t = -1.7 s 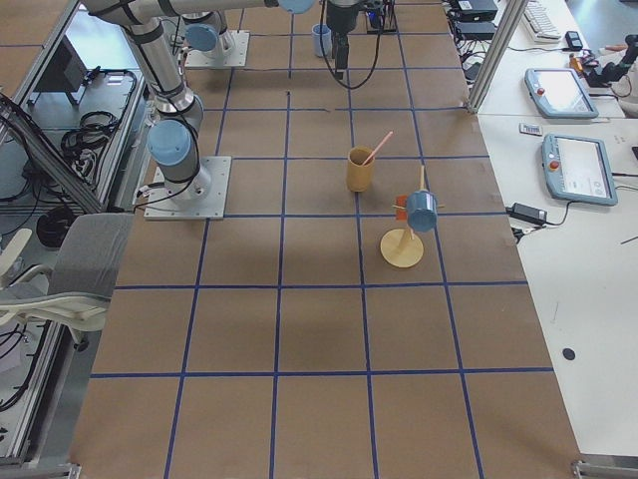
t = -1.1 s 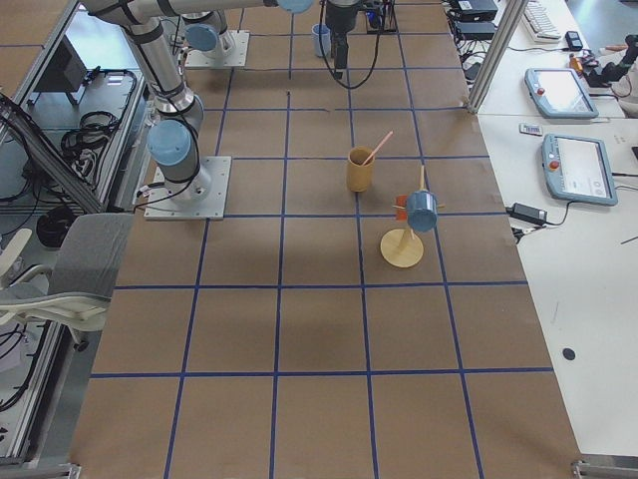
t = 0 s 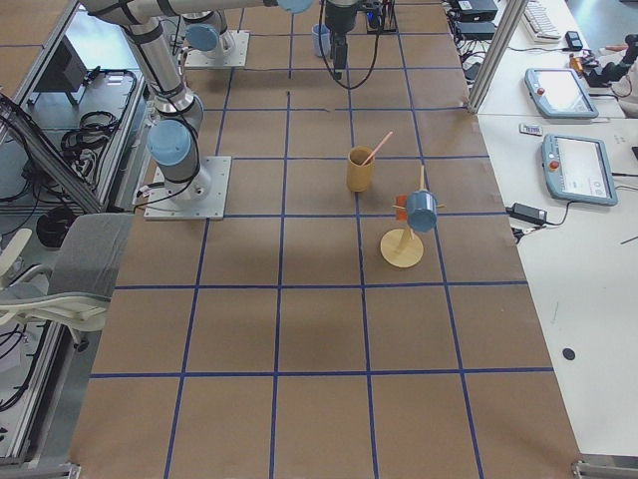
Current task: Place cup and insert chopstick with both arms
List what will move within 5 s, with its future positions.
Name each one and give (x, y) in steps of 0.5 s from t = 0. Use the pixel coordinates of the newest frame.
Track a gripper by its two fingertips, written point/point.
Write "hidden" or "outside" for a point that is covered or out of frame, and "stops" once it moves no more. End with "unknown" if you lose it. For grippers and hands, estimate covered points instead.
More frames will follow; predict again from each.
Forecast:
robot's left gripper: outside outside outside outside outside (332, 9)/(329, 23) (321, 30)/(319, 42) (321, 40)/(321, 42) (341, 41)/(341, 42) (371, 67)/(371, 68) (366, 91)/(367, 92)
robot's right gripper: (334, 60)/(337, 79) (335, 60)/(338, 79) (335, 59)/(338, 78) (335, 60)/(338, 79) (348, 67)/(353, 87) (371, 103)/(375, 123) (381, 122)/(386, 143) (383, 129)/(387, 146) (385, 140)/(386, 148) stops

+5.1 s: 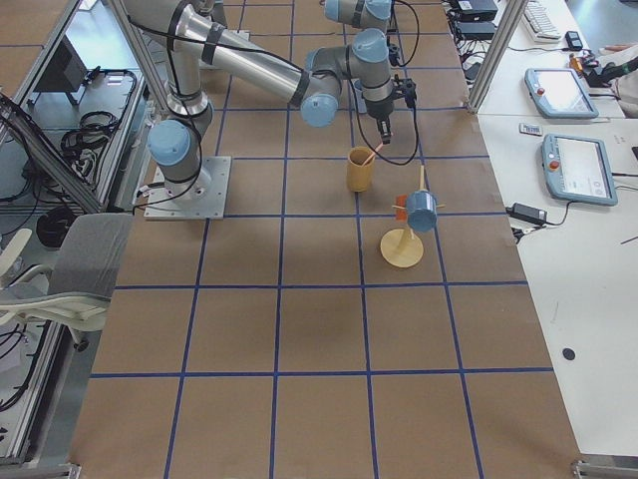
pink chopstick: (373, 154) (374, 142) (374, 130) (376, 111) (379, 83) (378, 67) (377, 64) (377, 67) (377, 69) (372, 88) (372, 91)
robot's left gripper: (364, 92)/(365, 94) (368, 59)/(372, 73) (332, 2)/(335, 16) outside outside outside outside stops
robot's right gripper: (386, 139)/(387, 143) (389, 136)/(390, 138) (394, 117)/(395, 119) (401, 78)/(402, 80) (400, 50)/(401, 52) (390, 42)/(390, 43) (389, 36)/(390, 38) (391, 38)/(391, 40) (388, 46)/(388, 48) (385, 45)/(385, 54) (374, 42)/(375, 61)

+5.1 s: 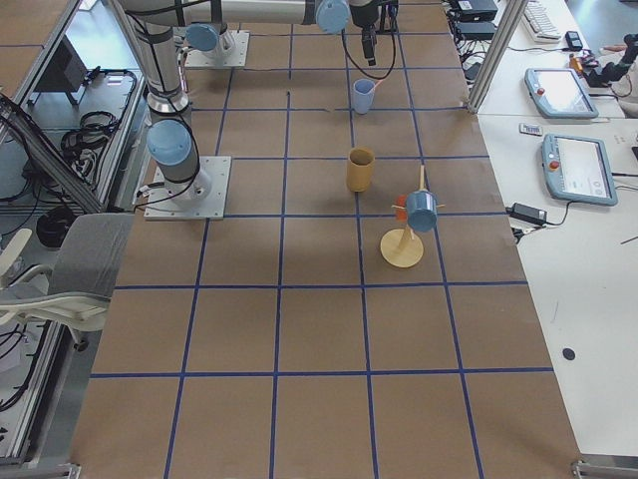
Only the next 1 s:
robot's right gripper: (373, 46)/(372, 65) (357, 71)/(354, 90) (340, 73)/(338, 92)

